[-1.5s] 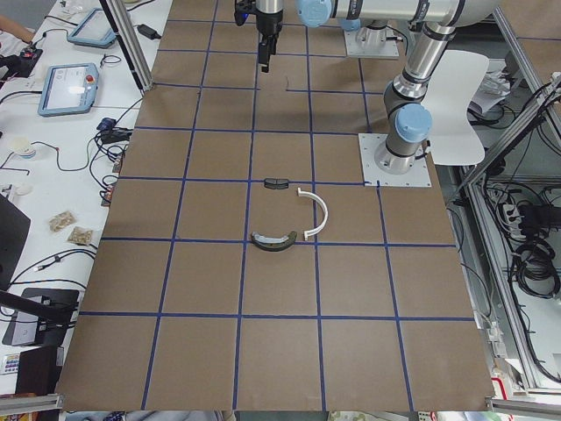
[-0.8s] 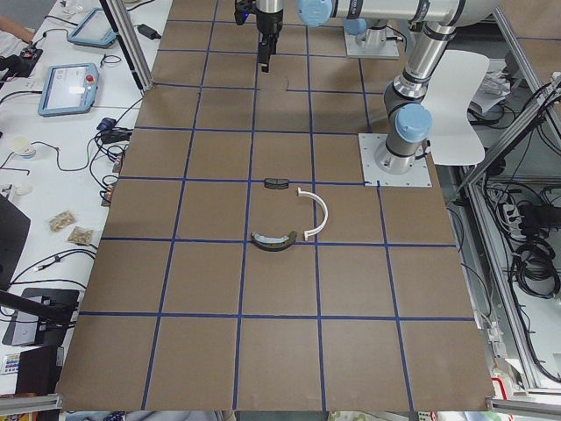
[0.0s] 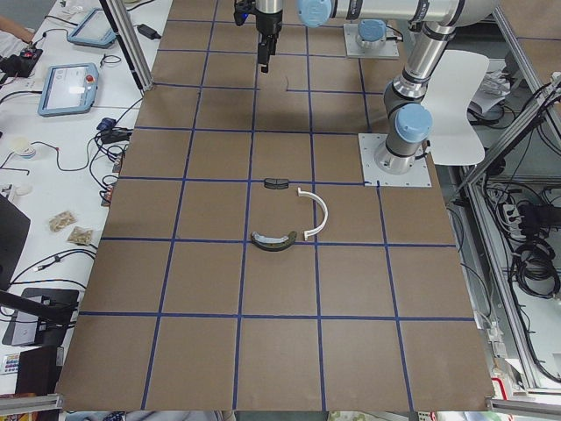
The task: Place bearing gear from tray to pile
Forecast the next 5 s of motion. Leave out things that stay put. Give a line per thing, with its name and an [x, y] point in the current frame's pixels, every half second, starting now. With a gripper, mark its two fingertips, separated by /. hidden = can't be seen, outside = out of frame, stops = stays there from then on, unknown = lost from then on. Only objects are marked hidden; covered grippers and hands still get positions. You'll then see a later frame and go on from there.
robot's left gripper: [265, 73]/[272, 57] [265, 73]/[272, 57] [265, 73]/[272, 57] [265, 76]/[272, 59] [266, 76]/[272, 59] [265, 64]/[268, 46] [264, 65]/[265, 48] [263, 78]/[264, 63] [264, 86]/[264, 73] [265, 92]/[265, 79] [267, 93]/[267, 81]
robot's right gripper: outside [259, 11]/[256, 8] [260, 44]/[258, 41] [269, 81]/[268, 78] [269, 67]/[264, 57] [271, 14]/[260, 5] outside outside outside outside outside

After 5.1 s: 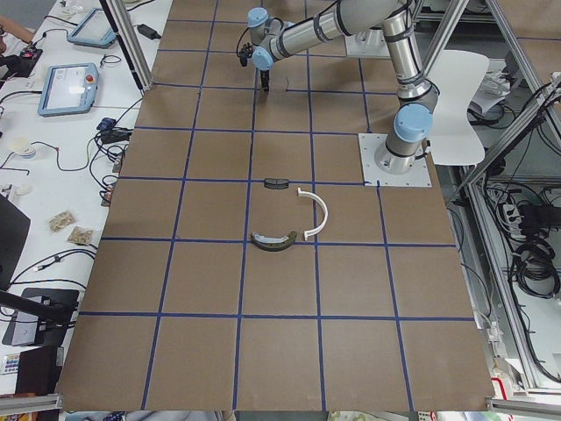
small black bearing gear: [266, 86] [264, 87] [261, 88] [255, 108] [247, 146] [261, 180] [275, 206] stops
small black bearing gear: hidden hidden hidden hidden hidden hidden [259, 72] [261, 89] stops
robot's left gripper: [267, 92]/[268, 81] [269, 89]/[269, 83] [267, 88]/[267, 84] [255, 103]/[256, 100] [247, 146]/[248, 142] [265, 199]/[267, 194] [278, 210]/[279, 204] [258, 202]/[263, 183] [237, 163]/[246, 145] [240, 130]/[246, 113] [258, 96]/[261, 81]
robot's right gripper: outside outside outside outside outside [255, 32]/[254, 29] [262, 77]/[261, 73] [261, 81]/[259, 73] [246, 39]/[245, 27] outside outside

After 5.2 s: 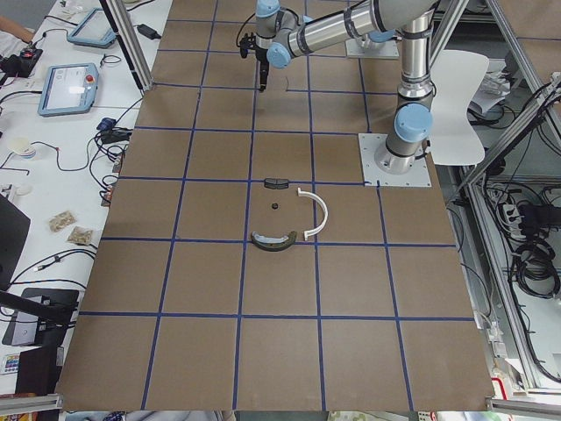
small black bearing gear: [261, 89] [261, 89] [261, 89] [261, 89] [261, 89] [261, 89] [260, 88] [259, 88] [257, 88] [248, 112] [239, 146]
robot's left gripper: [264, 90]/[265, 75] [266, 90]/[268, 76] [261, 90]/[263, 76] [261, 89]/[262, 83] [262, 89]/[262, 84] [262, 91]/[262, 82] [262, 90]/[262, 83] [261, 88]/[262, 86] [259, 89]/[259, 87] [244, 105]/[245, 103] [239, 150]/[240, 147]

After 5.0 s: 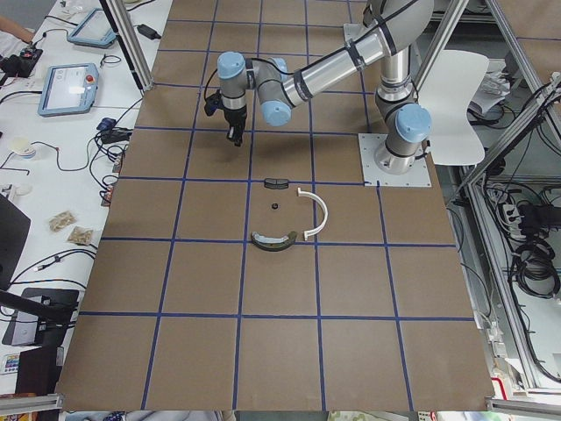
small black bearing gear: [238, 143] [255, 181] [271, 216] [277, 217] [281, 218] [280, 215] [279, 212] stops
robot's left gripper: [238, 146]/[240, 143] [254, 203]/[255, 200] [276, 217]/[276, 214] [285, 221]/[286, 217] [287, 217]/[288, 213] [279, 213]/[281, 203] [260, 199]/[267, 178] [238, 133]/[247, 116] [253, 72]/[258, 57] [255, 60]/[261, 44] [261, 59]/[262, 42]

